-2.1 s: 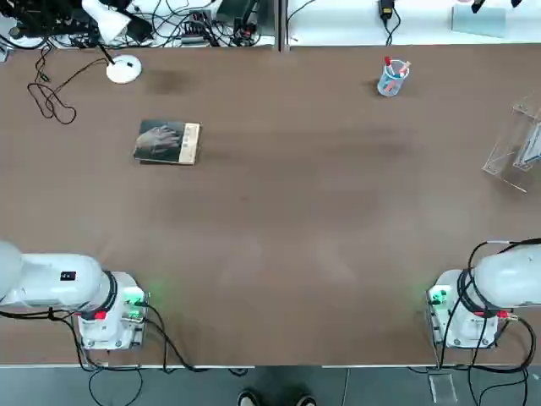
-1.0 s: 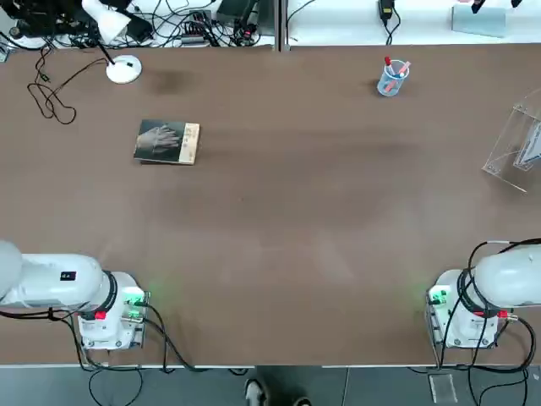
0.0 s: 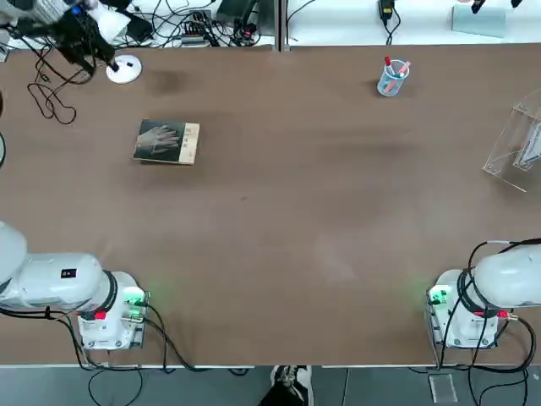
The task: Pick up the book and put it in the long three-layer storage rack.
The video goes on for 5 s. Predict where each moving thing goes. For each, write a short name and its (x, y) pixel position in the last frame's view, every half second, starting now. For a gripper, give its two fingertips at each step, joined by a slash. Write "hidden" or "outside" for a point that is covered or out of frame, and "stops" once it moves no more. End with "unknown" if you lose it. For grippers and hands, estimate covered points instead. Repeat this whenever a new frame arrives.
left gripper: (93, 73)/(117, 69) (107, 90)/(128, 89) (114, 103)/(133, 103) (121, 118)/(137, 117) (129, 129)/(143, 126) (131, 132)/(143, 128) (131, 132)/(142, 130) (132, 134)/(143, 131) (137, 135)/(146, 131) stops

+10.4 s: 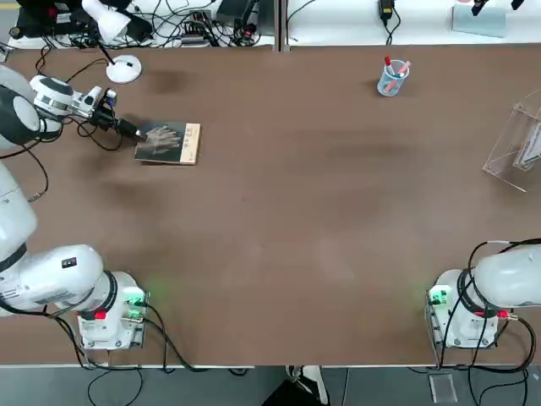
dark book with a hand on its cover: (168, 143) (168, 143) (169, 143) (169, 142) (168, 139) (170, 134) (183, 118) (196, 102) (213, 88) (232, 77) (255, 70)
left gripper: (144, 141)/(146, 139) (144, 141)/(146, 139) (144, 142)/(146, 139) (143, 141)/(145, 139) (142, 136)/(144, 134) (144, 129)/(145, 126) (156, 114)/(157, 111) (168, 98)/(170, 96) (183, 84)/(185, 82) (202, 74)/(204, 71) (224, 68)/(226, 65)
right gripper: (474, 15)/(514, 9) (474, 15)/(514, 9) (474, 15)/(514, 9) (474, 15)/(514, 9) (474, 15)/(514, 10) (472, 17)/(511, 12) (468, 21)/(506, 16) (464, 24)/(501, 21) (458, 29)/(493, 30) (450, 36)/(479, 46) (440, 45)/(463, 62)

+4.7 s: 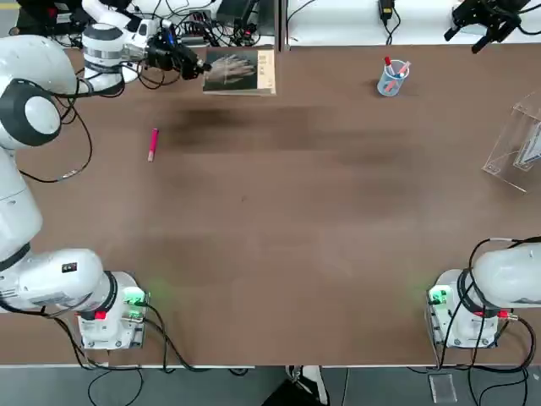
dark book with a hand on its cover: (240, 72) (264, 69) (289, 69) (314, 75) (328, 75) (343, 83) (353, 86) (362, 89) (369, 91) (374, 85) (378, 81)
left gripper: (210, 69)/(211, 67) (233, 67)/(235, 64) (258, 67)/(259, 65) (282, 73)/(284, 70) (295, 74)/(297, 72) (311, 81)/(313, 79) (322, 84)/(324, 82) (331, 86)/(333, 84) (339, 88)/(341, 86) (343, 84)/(345, 82) (346, 82)/(348, 79)
right gripper: (446, 39)/(473, 52) (435, 48)/(455, 68) (428, 58)/(441, 81) (426, 67)/(433, 92) (425, 71)/(427, 98) (420, 77)/(417, 104) (420, 80)/(414, 107) (420, 82)/(413, 109) (417, 84)/(410, 111) stops

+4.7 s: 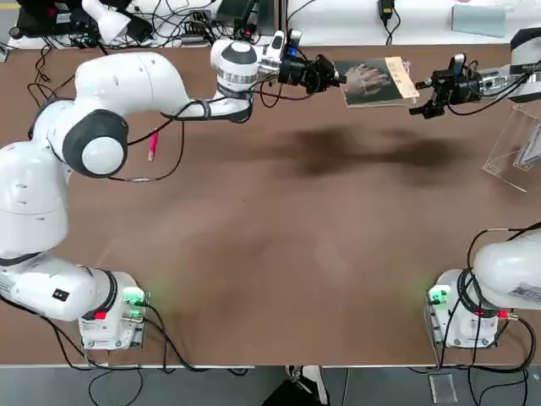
dark book with a hand on its cover: (376, 81) (379, 81) (379, 81) (379, 81) (379, 80) (379, 80) (379, 80) (379, 80) (379, 80) (394, 81) (416, 82)
left gripper: (345, 82)/(347, 79) (347, 81)/(349, 79) (347, 81)/(349, 79) (347, 81)/(349, 78) (347, 80)/(349, 78) (347, 80)/(349, 78) (347, 80)/(349, 78) (347, 80)/(349, 78) (347, 80)/(348, 78) (344, 83)/(349, 71) (339, 83)/(346, 67)
right gripper: (415, 86)/(409, 112) (414, 86)/(408, 112) (419, 83)/(413, 110) (417, 80)/(410, 108) (415, 77)/(407, 107) (404, 78)/(398, 107) (398, 79)/(394, 107) (400, 83)/(398, 97) (401, 85)/(401, 91) (418, 81)/(418, 87) (440, 77)/(441, 83)

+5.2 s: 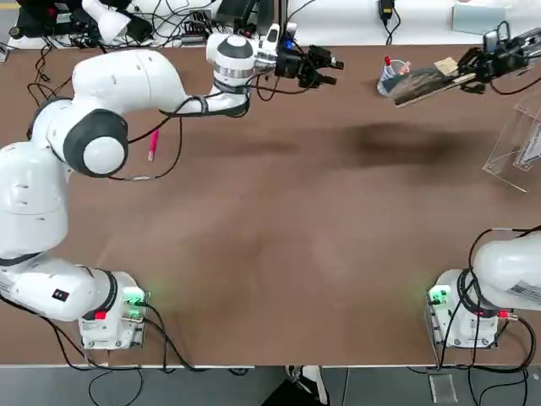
dark book with a hand on its cover: (426, 82) (465, 79) (499, 86) (513, 95) (523, 102) (537, 107) (539, 111) stops
left gripper: (336, 82)/(343, 66) (307, 77)/(316, 65) (280, 82)/(294, 71) (242, 75)/(260, 68) (215, 72)/(235, 69) (185, 66)/(207, 66) (161, 55)/(187, 57) (139, 46)/(168, 49) (122, 41)/(153, 43) (103, 43)/(137, 44) (83, 47)/(121, 47)
right gripper: (450, 75)/(451, 81) (487, 67)/(489, 73) (519, 70)/(522, 76) (533, 76)/(537, 81) outside outside outside outside outside outside outside

